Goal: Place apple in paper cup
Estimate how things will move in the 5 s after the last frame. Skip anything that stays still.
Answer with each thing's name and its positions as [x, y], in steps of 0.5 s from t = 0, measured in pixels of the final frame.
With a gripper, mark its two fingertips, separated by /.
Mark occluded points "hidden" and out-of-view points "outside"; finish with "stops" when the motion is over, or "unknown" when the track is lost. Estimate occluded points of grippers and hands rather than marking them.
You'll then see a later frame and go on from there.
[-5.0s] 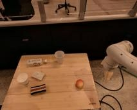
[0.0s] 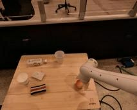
red-yellow apple: [79, 84] [79, 81] [79, 77] [79, 74] [78, 71] [78, 67] [78, 64] [77, 61] [75, 58] [72, 59] [68, 62]
robot's right gripper: [84, 88]/[75, 77] [83, 88]/[75, 78] [81, 85]/[77, 80] [80, 78]/[79, 77] [80, 73]/[79, 73] [79, 68]/[78, 67] [77, 64]/[76, 63] [74, 60]/[73, 59] [73, 58]/[72, 58] [72, 57]/[71, 56] [67, 62]/[66, 62]

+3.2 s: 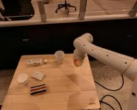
red-yellow apple: [78, 62] [76, 59] [74, 57] [70, 61] [66, 63] [61, 64] [56, 65] [51, 66] [46, 67] [41, 68] [36, 69]
robot's right gripper: [76, 62]/[75, 61] [74, 59]/[73, 59] [73, 57]/[72, 57] [71, 59]/[70, 58] [63, 65]/[62, 65] [53, 71]/[52, 71] [45, 71]/[44, 71] [39, 71]/[38, 71] [34, 70]/[33, 70] [29, 70]/[27, 70] [26, 71]/[21, 72]

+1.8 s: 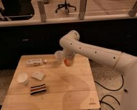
red-yellow apple: [68, 62] [63, 64] [58, 65] [53, 66] [48, 67] [43, 68] [38, 69] [33, 70] [28, 71] [23, 72] [18, 73]
robot's right gripper: [67, 62]/[66, 62] [57, 70]/[56, 69] [47, 73]/[46, 73] [43, 71]/[41, 71] [36, 70]/[35, 70] [30, 70]/[28, 70] [28, 70]/[24, 71] [23, 72]/[19, 73] [21, 73]/[16, 75] [20, 74]/[14, 76] [19, 74]/[13, 76]

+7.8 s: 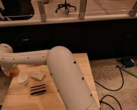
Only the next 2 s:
red-yellow apple: [15, 73] [14, 73] [13, 73] [15, 69] [16, 67]
robot's right gripper: [16, 73]/[6, 76] [15, 73]/[6, 76] [14, 73]/[6, 76] [11, 70]/[10, 70] [15, 68]/[14, 68]

